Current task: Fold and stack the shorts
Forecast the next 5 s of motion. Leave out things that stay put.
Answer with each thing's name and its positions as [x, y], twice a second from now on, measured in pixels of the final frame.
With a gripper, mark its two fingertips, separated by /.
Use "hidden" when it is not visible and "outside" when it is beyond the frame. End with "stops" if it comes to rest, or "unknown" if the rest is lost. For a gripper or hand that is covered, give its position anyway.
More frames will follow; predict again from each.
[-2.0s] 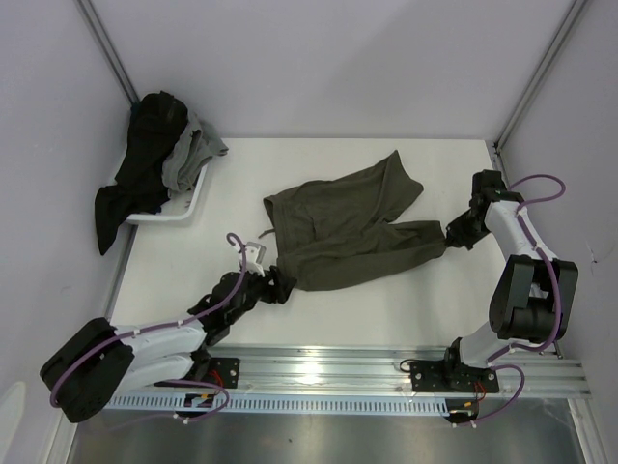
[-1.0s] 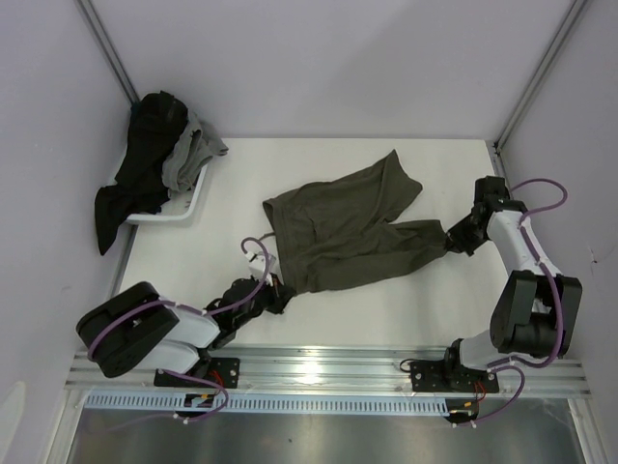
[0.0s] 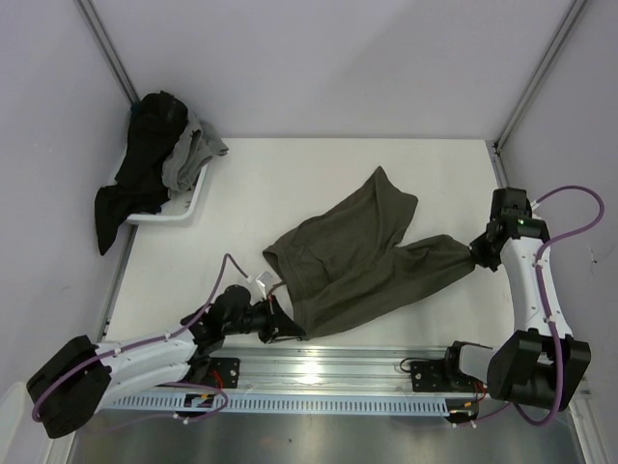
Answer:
olive green shorts: [362, 263] [367, 265] [371, 267] [371, 267] [371, 267] [371, 267] [371, 267] [371, 267] [371, 267] [373, 266] [376, 263]
robot's left gripper: [304, 333]/[305, 333] [286, 326]/[307, 318] [258, 283]/[282, 270] [260, 264]/[281, 250] [250, 256]/[273, 245] [238, 259]/[265, 250] [251, 261]/[278, 261] [256, 257]/[277, 259] [260, 252]/[280, 253] [274, 246]/[282, 246] [283, 240]/[283, 240]
robot's right gripper: [479, 261]/[479, 261] [482, 259]/[495, 274] [415, 243]/[447, 256] [325, 317]/[360, 305] [306, 332]/[338, 317] [320, 324]/[343, 315] [345, 319]/[360, 314] [344, 318]/[359, 313] [342, 320]/[356, 315] [342, 327]/[350, 324] [341, 331]/[346, 328]

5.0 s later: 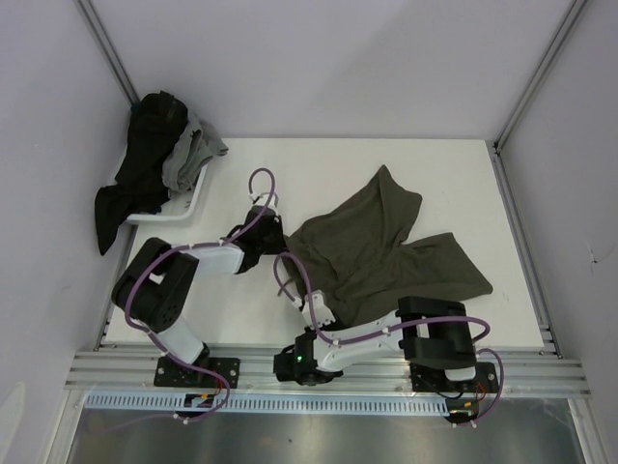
olive green shorts: [377, 264] [365, 253] [363, 250] [348, 242] stops
robot's left gripper: [283, 240]/[283, 240] [273, 224]/[273, 224] [276, 218]/[276, 218] [249, 196]/[274, 187] [244, 226]/[268, 213] [258, 266]/[282, 251] [274, 294]/[296, 276] [275, 302]/[295, 282] [281, 303]/[296, 283] [278, 296]/[285, 282] [277, 289]/[277, 289]
robot's right gripper: [342, 330]/[347, 327] [325, 352]/[331, 348] [320, 332]/[329, 328] [332, 284]/[342, 282] [380, 259]/[393, 261] [428, 271]/[444, 288] [440, 293]/[451, 310] [445, 295]/[453, 310] [449, 295]/[449, 295] [450, 293]/[450, 293] [462, 287]/[462, 287]

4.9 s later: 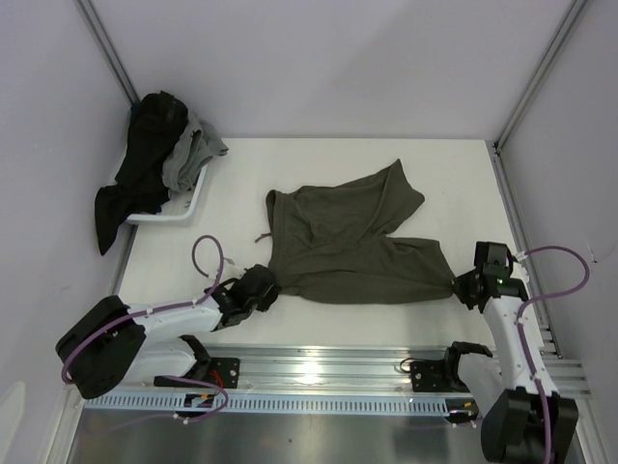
olive green shorts: [348, 242] [354, 249] [355, 244] [349, 236] [343, 224] [339, 215] [334, 213] [329, 227] [322, 242] [317, 234] [319, 226]
robot's left gripper: [278, 288]/[278, 288] [276, 293]/[276, 293] [266, 270]/[266, 270] [253, 251]/[253, 251] [250, 222]/[250, 222] [254, 200]/[254, 200] [249, 198]/[249, 198] [235, 237]/[235, 237] [227, 257]/[227, 257] [226, 223]/[226, 223] [234, 210]/[245, 183]
robot's right gripper: [457, 290]/[457, 290] [474, 283]/[474, 283] [476, 253]/[476, 253] [450, 214]/[450, 214] [432, 187]/[432, 187] [420, 184]/[420, 184] [422, 204]/[422, 204] [426, 232]/[426, 232] [428, 246]/[428, 246] [417, 207]/[417, 207] [399, 189]/[399, 189]

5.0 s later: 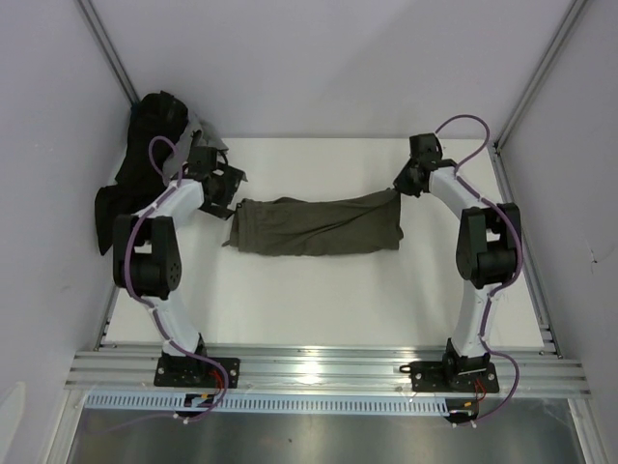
olive green shorts: [319, 225] [322, 216] [325, 204] [325, 204] [325, 204] [325, 204] [325, 205] [332, 212] [340, 220] [345, 236] [348, 244]
robot's left gripper: [234, 210]/[245, 183] [227, 205]/[242, 179] [230, 210]/[251, 190] [240, 217]/[264, 205] [242, 217]/[260, 207] [243, 214]/[255, 208] [251, 208]/[251, 208] [249, 203]/[249, 203] [252, 193]/[252, 193] [256, 188]/[257, 187] [248, 206]/[265, 196]
robot's right gripper: [399, 189]/[399, 189] [392, 171]/[392, 171] [369, 140]/[389, 153] [385, 168]/[407, 181] [396, 189]/[411, 200] [391, 187]/[404, 198] [392, 196]/[393, 196] [410, 219]/[410, 219] [413, 251]/[413, 251] [413, 281]/[413, 281] [410, 273]/[429, 284]

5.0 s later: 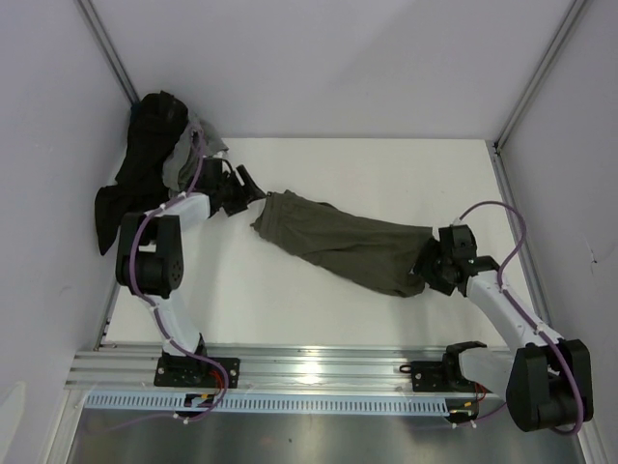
olive green shorts: [348, 244] [348, 244] [348, 244] [348, 244] [348, 244] [348, 243] [344, 240] [336, 240] stops
robot's left gripper: [248, 206]/[265, 196] [246, 230]/[264, 220] [254, 227]/[271, 220] [256, 227]/[274, 222] [268, 225]/[272, 224] [273, 220]/[273, 220] [265, 217]/[265, 217] [253, 235]/[253, 235] [253, 235]/[253, 235] [255, 236]/[255, 236] [247, 236]/[247, 236]
robot's right gripper: [410, 273]/[429, 284] [377, 250]/[397, 256] [333, 241]/[351, 244] [327, 241]/[344, 243] [325, 240]/[341, 243] [337, 245]/[354, 247] [376, 279]/[400, 287] [381, 281]/[404, 297] [386, 272]/[404, 290] [387, 265]/[395, 274] [406, 273]/[406, 273]

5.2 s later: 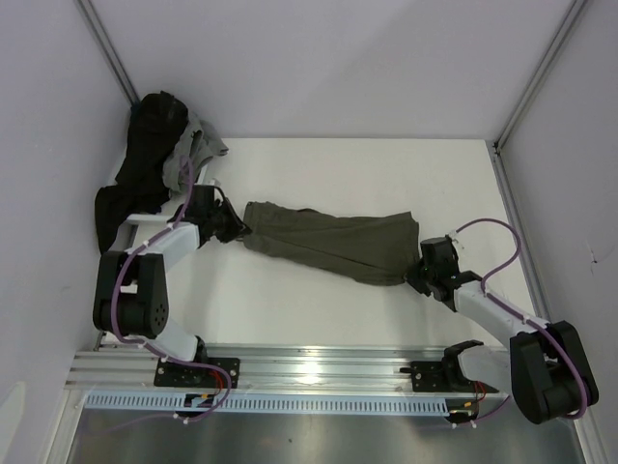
olive green shorts: [337, 242] [336, 247] [332, 251] [334, 254] [334, 254] [334, 254] [334, 254] [332, 254] [312, 259] [303, 259] [297, 260]
robot's left gripper: [249, 231]/[249, 231] [250, 233]/[250, 233] [253, 250]/[253, 250] [246, 269]/[258, 262] [235, 272]/[259, 257] [245, 259]/[265, 244] [262, 254]/[266, 250] [259, 252]/[260, 251] [235, 244]/[237, 243] [225, 237]/[228, 236] [219, 238]/[222, 237]
robot's right gripper: [406, 277]/[406, 277] [410, 278]/[420, 286] [378, 244]/[390, 248] [335, 243]/[338, 244] [324, 243]/[324, 243] [323, 244]/[323, 244] [322, 244]/[322, 244] [321, 244]/[321, 244] [299, 250]/[299, 250] [287, 239]/[287, 239] [293, 257]/[293, 257]

